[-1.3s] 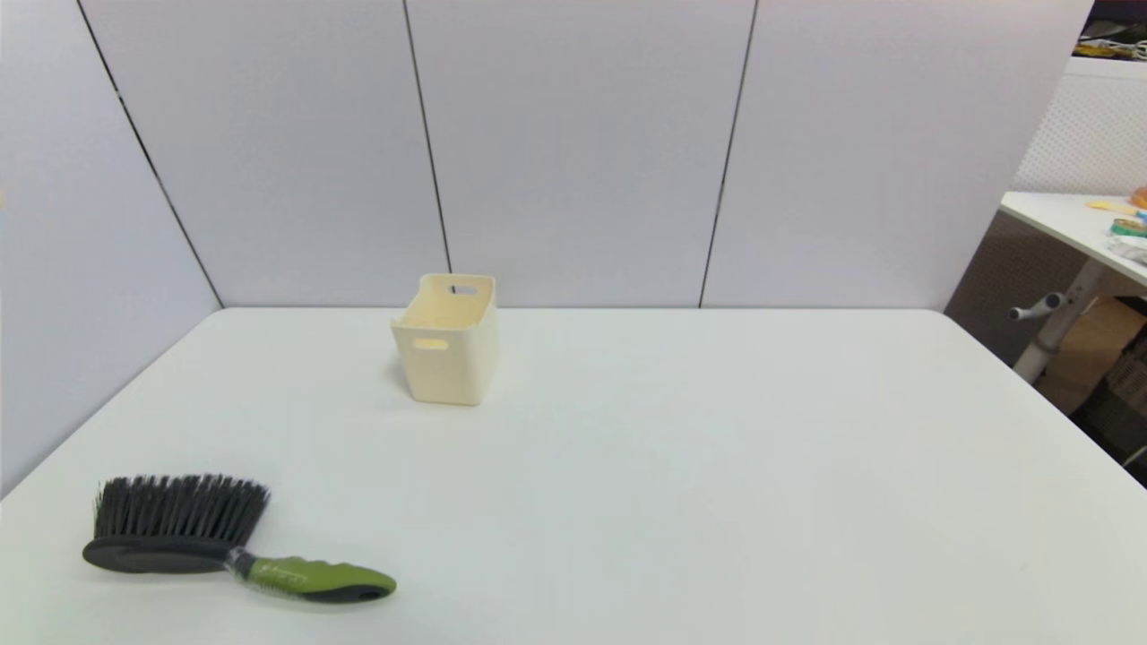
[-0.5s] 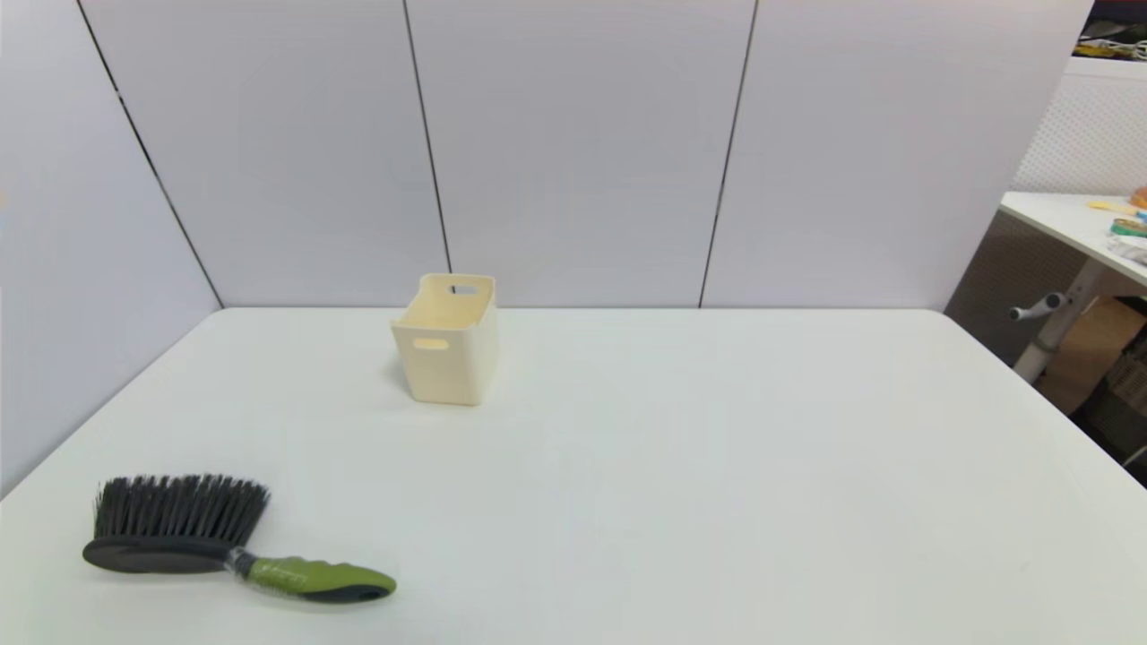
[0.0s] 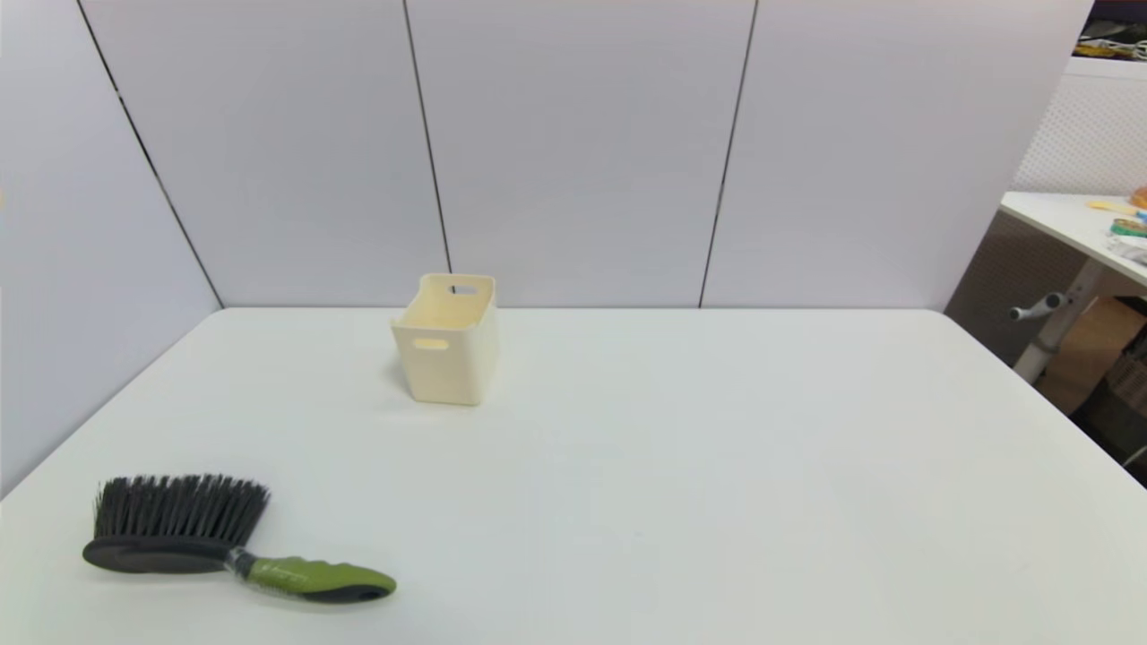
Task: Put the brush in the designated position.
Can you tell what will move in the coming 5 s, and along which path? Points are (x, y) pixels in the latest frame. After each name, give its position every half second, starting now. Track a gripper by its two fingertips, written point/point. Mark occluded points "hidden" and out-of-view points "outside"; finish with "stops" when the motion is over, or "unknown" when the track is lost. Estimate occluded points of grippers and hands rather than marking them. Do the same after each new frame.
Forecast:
robot's left gripper: outside outside outside outside outside/(33, 602) outside outside (47, 513)/(121, 619) (146, 478)/(174, 596) (211, 465)/(195, 589) (243, 469)/(214, 589)

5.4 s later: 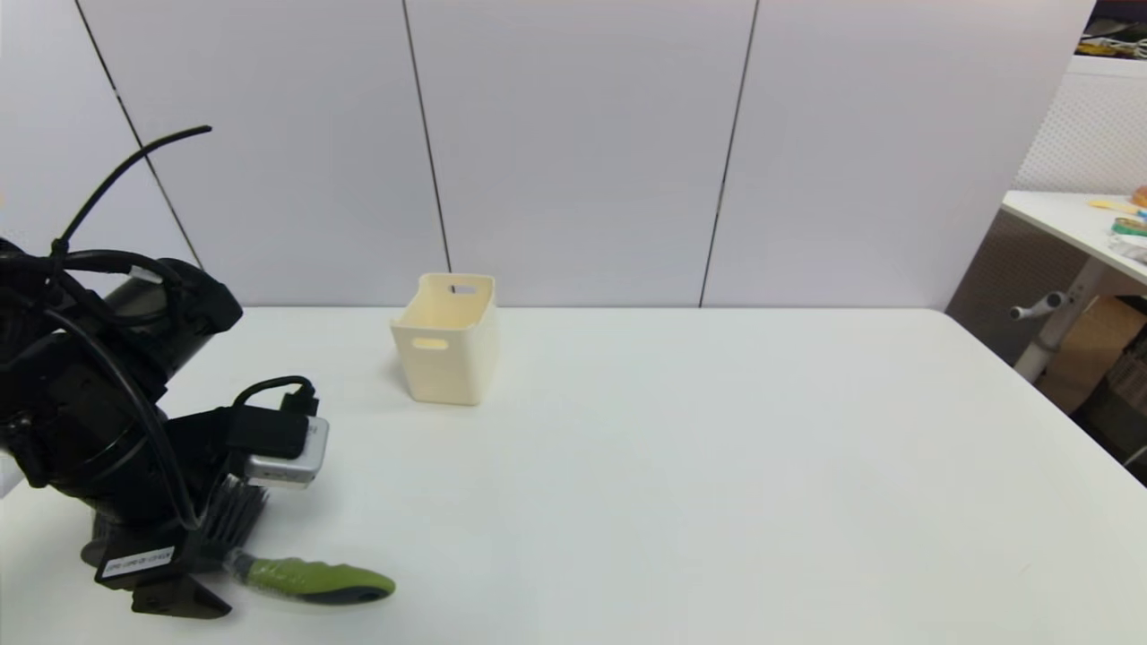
brush with black bristles and green handle: (229, 543) (229, 543) (229, 543) (229, 543) (229, 543) (229, 543) (229, 543) (229, 543) (229, 543) (212, 559) (201, 554)
robot's left gripper: (252, 482)/(217, 600) (252, 495)/(214, 610) (263, 498)/(230, 609) (254, 508)/(220, 621) (260, 505)/(232, 616) (262, 504)/(234, 615) (266, 509)/(239, 619) (266, 512)/(238, 622) (262, 526)/(240, 611) (261, 558)/(256, 577) (250, 554)/(245, 573)

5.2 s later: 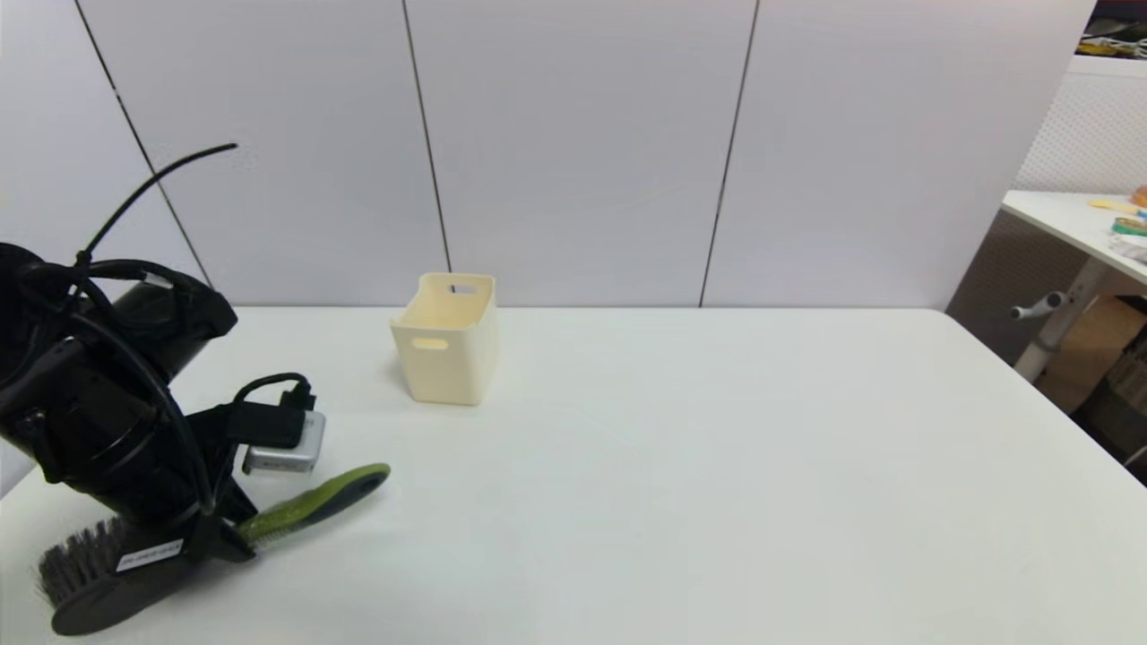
brush with black bristles and green handle: (203, 541) (226, 506) (249, 480) (283, 447) (350, 416) (392, 432) (468, 448) (583, 453) (634, 449) (617, 445) (579, 440)
robot's left gripper: (250, 530)/(245, 549) (264, 495)/(259, 514) (274, 472)/(268, 493) (306, 437)/(300, 457) (371, 405)/(365, 427) (402, 418)/(395, 443) (465, 456)/(455, 483) (576, 454)/(568, 479) (636, 438)/(625, 459) (623, 431)/(610, 449) (577, 442)/(562, 459)

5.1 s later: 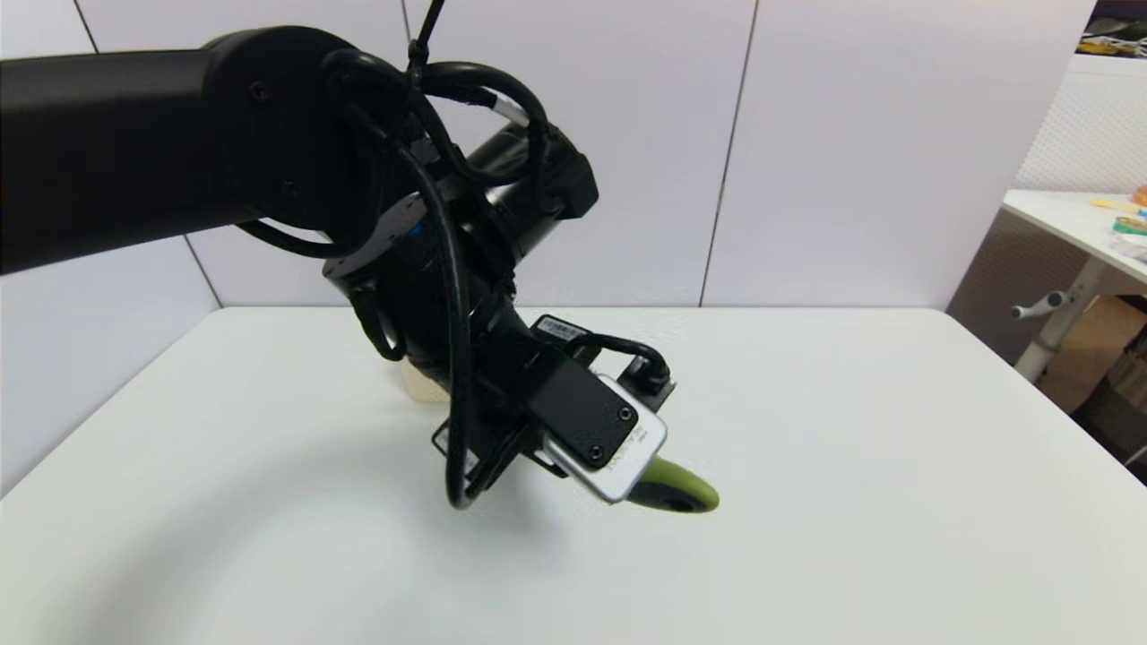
brush with black bristles and green handle: (573, 439) (595, 397) (597, 387) (582, 380) (582, 371) (587, 362) (571, 367) (555, 371) (573, 345) (591, 343) (596, 348)
robot's left gripper: (576, 441)/(561, 458) (593, 401)/(583, 420) (595, 387)/(590, 407) (602, 375)/(606, 393) (583, 361)/(590, 377) (606, 355)/(608, 373) (633, 388)/(625, 405) (557, 394)/(545, 407) (579, 351)/(568, 364) (601, 342)/(593, 354) (602, 361)/(594, 372)

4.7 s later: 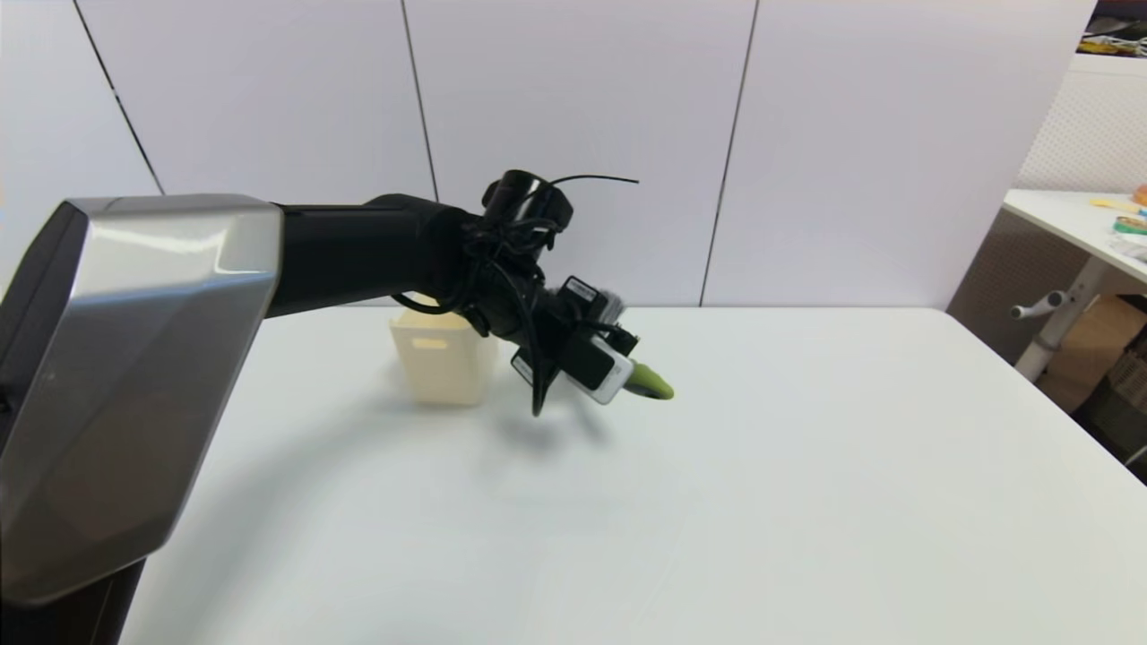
robot's left gripper: (603, 351)/(594, 363) (601, 361)/(592, 372) (596, 358)/(587, 369) (595, 345)/(587, 356) (589, 350)/(581, 361) (582, 348)/(573, 359) (582, 352)/(573, 363) (582, 352)/(574, 362) (592, 334)/(563, 372) (587, 282)/(549, 345) (516, 126)/(496, 244)

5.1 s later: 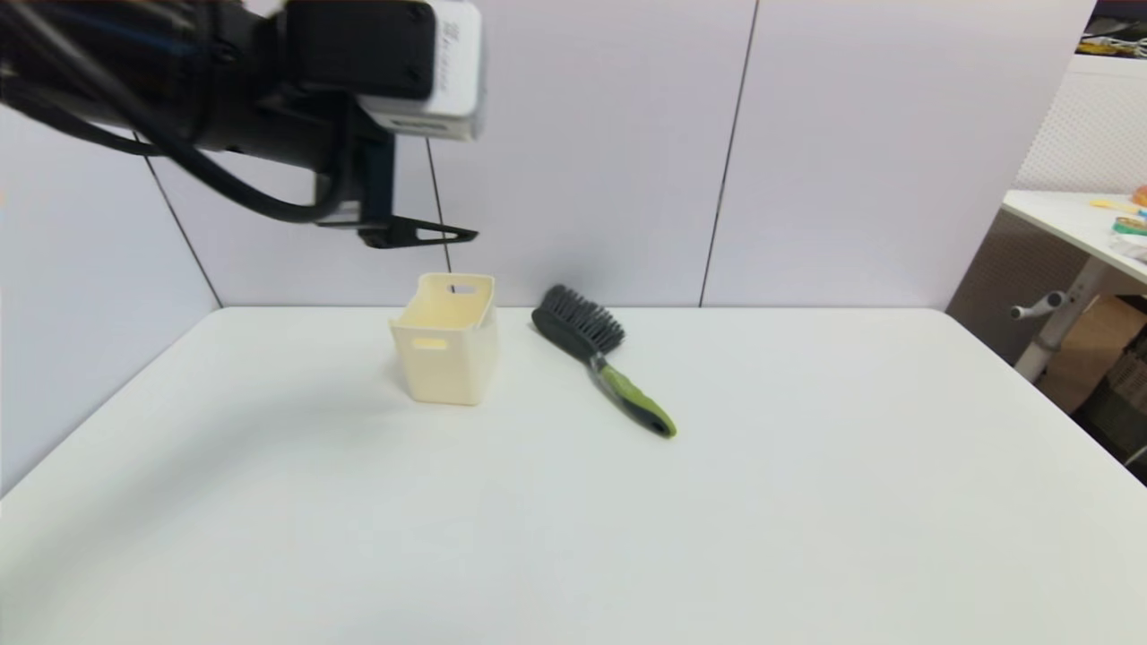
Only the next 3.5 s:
robot's left gripper: (485, 103)/(472, 231) (125, 110)/(194, 276) outside outside outside outside outside outside

